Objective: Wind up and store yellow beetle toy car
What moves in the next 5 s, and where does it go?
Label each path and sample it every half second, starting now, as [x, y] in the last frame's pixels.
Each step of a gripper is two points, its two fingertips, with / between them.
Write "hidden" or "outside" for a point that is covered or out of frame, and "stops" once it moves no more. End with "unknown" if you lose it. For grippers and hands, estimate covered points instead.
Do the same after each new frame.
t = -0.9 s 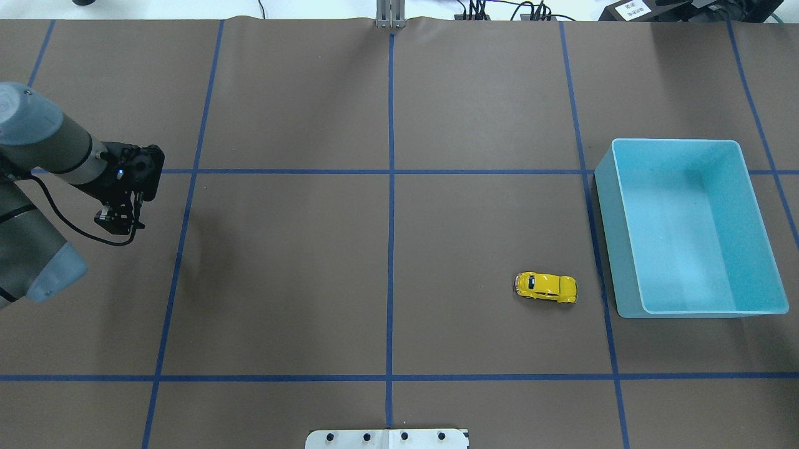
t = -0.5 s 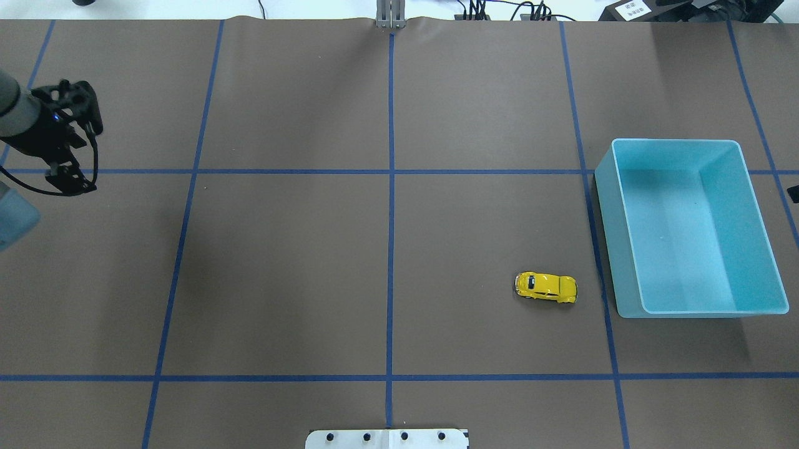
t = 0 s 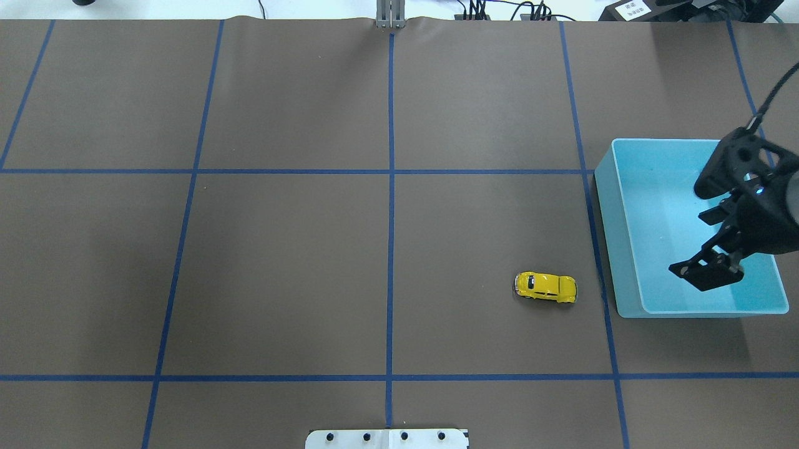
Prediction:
yellow beetle toy car: [546, 287] [546, 287] [546, 287] [546, 287] [545, 287] [545, 287] [544, 287] [538, 270] [588, 226] [687, 218] [703, 210]
robot's right gripper: [674, 269]/[700, 222] [612, 281]/[618, 228] [575, 279]/[579, 230] [556, 300]/[561, 253] [543, 307]/[547, 261] [536, 306]/[540, 261] [535, 297]/[537, 271] [528, 281]/[532, 258] [576, 239]/[579, 213] [691, 233]/[687, 206] [695, 221]/[690, 199]

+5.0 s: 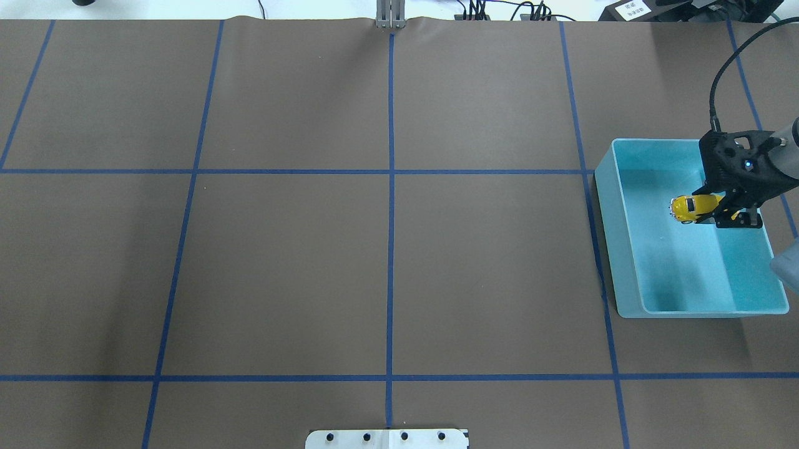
yellow beetle toy car: [703, 210] [694, 213] [676, 222] [661, 225] stops
robot's right gripper: [695, 221]/[690, 199] [684, 222]/[680, 201] [667, 232]/[663, 211] [662, 237]/[657, 214] [666, 239]/[661, 195] [709, 170]/[735, 135] outside outside outside stops

